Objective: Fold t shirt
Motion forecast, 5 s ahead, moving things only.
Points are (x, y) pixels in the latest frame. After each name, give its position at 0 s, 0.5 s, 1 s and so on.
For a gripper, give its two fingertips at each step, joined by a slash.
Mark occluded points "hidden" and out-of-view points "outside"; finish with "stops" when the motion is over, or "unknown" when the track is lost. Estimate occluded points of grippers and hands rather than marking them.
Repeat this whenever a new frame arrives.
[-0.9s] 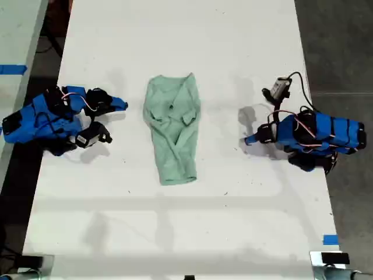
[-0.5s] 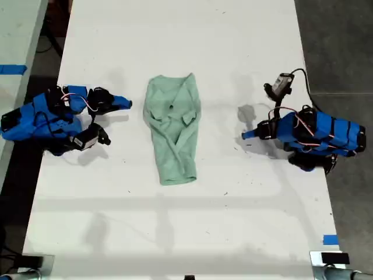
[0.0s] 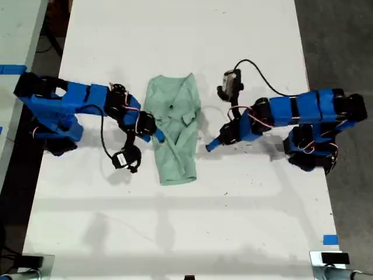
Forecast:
mint green t-shirt: (173, 126) (173, 126) (173, 130) (173, 133) (172, 133) (172, 125) (171, 117) stops
robot's left gripper: (156, 141)/(164, 141) (161, 168)/(171, 169) (166, 178)/(166, 179) (165, 178)/(165, 178) (165, 188)/(166, 188) (162, 125)/(162, 125) (146, 88)/(157, 86) (136, 90)/(142, 87) (118, 128)/(118, 128) (128, 134)/(128, 134) (129, 122)/(129, 122)
robot's right gripper: (220, 142)/(210, 144) (211, 147)/(200, 150) (201, 157)/(190, 161) (195, 168)/(193, 169) (194, 178)/(193, 179) (190, 119)/(189, 120) (197, 85)/(179, 91) (219, 95)/(205, 98) (249, 140)/(246, 140) (250, 153)/(249, 153) (249, 151)/(247, 152)

